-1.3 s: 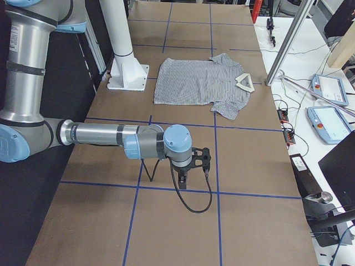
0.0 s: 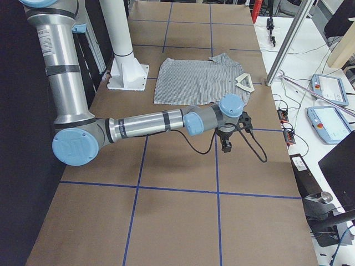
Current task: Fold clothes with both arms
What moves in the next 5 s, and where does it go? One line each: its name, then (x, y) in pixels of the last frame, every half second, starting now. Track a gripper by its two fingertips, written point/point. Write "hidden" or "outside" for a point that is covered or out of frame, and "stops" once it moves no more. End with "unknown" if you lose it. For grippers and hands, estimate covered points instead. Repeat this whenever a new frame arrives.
robot's left gripper: outside (228, 7)/(224, 11) (229, 14)/(227, 18) stops
robot's right gripper: (217, 133)/(222, 150) (237, 117)/(242, 131) (237, 106)/(239, 118) (237, 108)/(239, 120) (235, 111)/(237, 122) (232, 113)/(234, 124) (231, 114)/(233, 125) (231, 117)/(232, 124) (233, 118)/(234, 120) (235, 113)/(235, 113) (227, 92)/(227, 93)

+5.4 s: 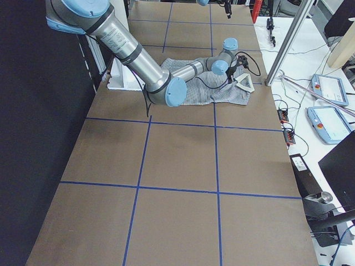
robot's left gripper: (230, 16)/(229, 19) (230, 16)/(229, 20) (230, 20)/(229, 23) (225, 35)/(226, 39) (222, 46)/(224, 52) (223, 49)/(225, 55) (224, 52)/(226, 58) (225, 54)/(226, 57) (226, 54)/(226, 54) (228, 57)/(228, 57) (232, 65)/(232, 66)
robot's right gripper: (229, 83)/(229, 84) (233, 82)/(233, 82) (230, 76)/(232, 83) (221, 75)/(222, 86) stops

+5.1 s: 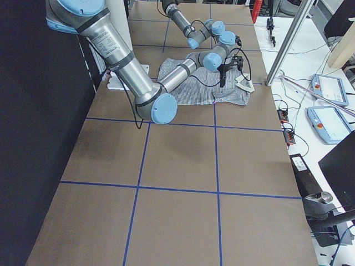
robot's left gripper: (232, 66)/(233, 67) (232, 63)/(234, 69) (219, 54)/(221, 59) (207, 42)/(208, 46) (203, 39)/(204, 44) (203, 40)/(204, 44) (203, 39)/(204, 44) (203, 39)/(204, 44) (203, 39)/(204, 44) (199, 43)/(200, 47) (179, 54)/(182, 59)
robot's right gripper: (221, 76)/(221, 87) (220, 77)/(221, 88) (208, 87)/(207, 98) (182, 96)/(179, 107) (165, 98)/(161, 109) (160, 97)/(156, 108) (159, 97)/(155, 106) (158, 100)/(156, 104) (157, 99)/(157, 100) (157, 97)/(157, 97) (157, 91)/(157, 92)

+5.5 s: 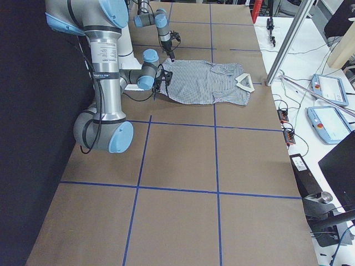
striped polo shirt with white collar: (204, 83) (204, 83) (204, 83) (204, 82) (203, 81) (201, 80) (193, 78) (197, 80) (201, 81) (206, 81) (210, 80)
robot's left gripper: (169, 56)/(173, 62) (167, 56)/(171, 62) (165, 57)/(169, 63) (166, 60)/(167, 62) (166, 60)/(166, 60) (164, 56)/(164, 56) (155, 52)/(155, 52) (158, 49)/(158, 50) (181, 46)/(181, 46) (198, 49)/(198, 50) (212, 51)/(212, 52)
robot's right gripper: (159, 91)/(159, 91) (160, 91)/(160, 91) (160, 91)/(160, 91) (160, 91)/(160, 91) (160, 91)/(160, 92) (158, 90)/(158, 91) (146, 86)/(146, 86) (155, 82)/(155, 83) (184, 86)/(184, 86) (209, 90)/(209, 90) (225, 91)/(225, 92)

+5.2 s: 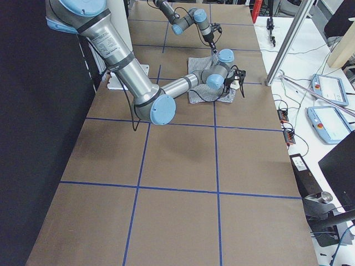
robot's left gripper: (215, 53)/(215, 53) (219, 56)/(219, 56) (219, 56)/(219, 56) (219, 56)/(219, 56) (219, 56)/(220, 57) (218, 52)/(222, 57) (218, 51)/(222, 57) (216, 50)/(219, 55) stops
robot's right gripper: (228, 92)/(228, 92) (231, 92)/(231, 92) (232, 93)/(232, 93) (231, 92)/(231, 92) (231, 92)/(230, 93) (232, 89)/(230, 97) (224, 86)/(222, 98) (204, 88)/(200, 99) (195, 92)/(192, 102) (194, 96)/(191, 106) (194, 101)/(193, 103)

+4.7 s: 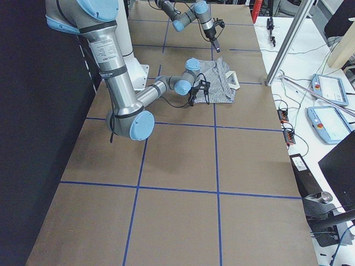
striped polo shirt with white collar: (212, 81) (210, 82) (207, 84) (196, 88) (175, 95) (170, 97) stops
robot's left gripper: (215, 48)/(219, 53) (215, 48)/(218, 53) (215, 49)/(218, 53) (215, 49)/(218, 53) (213, 50)/(217, 55) (205, 55)/(208, 60) (183, 63)/(187, 69) (173, 65)/(178, 72) (169, 66)/(174, 73) (168, 69)/(172, 74) (170, 70)/(172, 73)
robot's right gripper: (194, 98)/(192, 106) (194, 101)/(194, 102) (192, 100)/(192, 100) (167, 103)/(167, 103) (138, 104)/(138, 105) (140, 100)/(137, 107) (156, 89)/(152, 100) (167, 79)/(163, 91) (170, 77)/(165, 89) stops

